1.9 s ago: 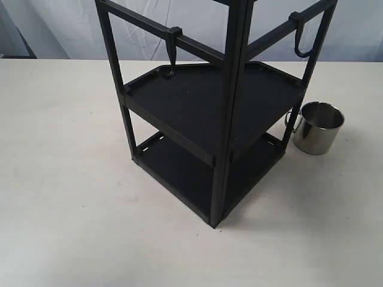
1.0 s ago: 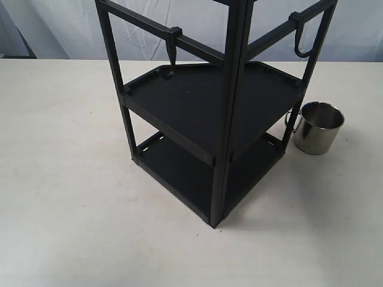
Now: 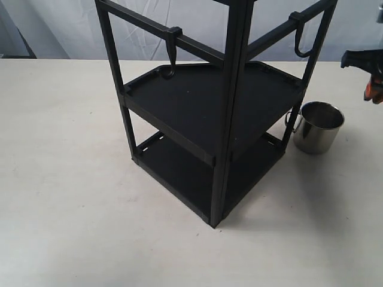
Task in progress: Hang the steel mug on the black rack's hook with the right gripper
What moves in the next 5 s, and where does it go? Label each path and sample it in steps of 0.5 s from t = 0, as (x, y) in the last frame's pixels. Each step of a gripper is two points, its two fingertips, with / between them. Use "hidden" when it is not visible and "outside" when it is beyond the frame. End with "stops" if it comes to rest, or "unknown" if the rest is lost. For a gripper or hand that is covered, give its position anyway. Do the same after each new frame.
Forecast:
steel mug: (317, 127) (317, 127) (330, 131) (363, 138) (376, 102) (382, 72) (372, 86) (347, 98) (335, 85) (306, 98) (232, 99)
robot's right gripper: (365, 98)/(375, 101) (331, 110)/(355, 118) (342, 127)/(344, 127) outside outside outside outside (375, 107)/(377, 107) (376, 71)/(377, 71) (357, 125)/(358, 126) (208, 143)/(209, 144)

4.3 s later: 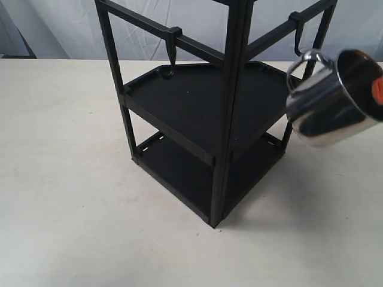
steel mug: (335, 98) (262, 99) (188, 100) (162, 104) (167, 110) (172, 119) stops
robot's right gripper: (367, 96)/(369, 96) (259, 156)/(260, 157) (195, 115)/(197, 116) (196, 132)/(198, 133) (207, 147)/(208, 149) (192, 134)/(215, 159) (222, 123)/(229, 129) (229, 141)/(229, 142) (317, 107)/(317, 107) outside outside

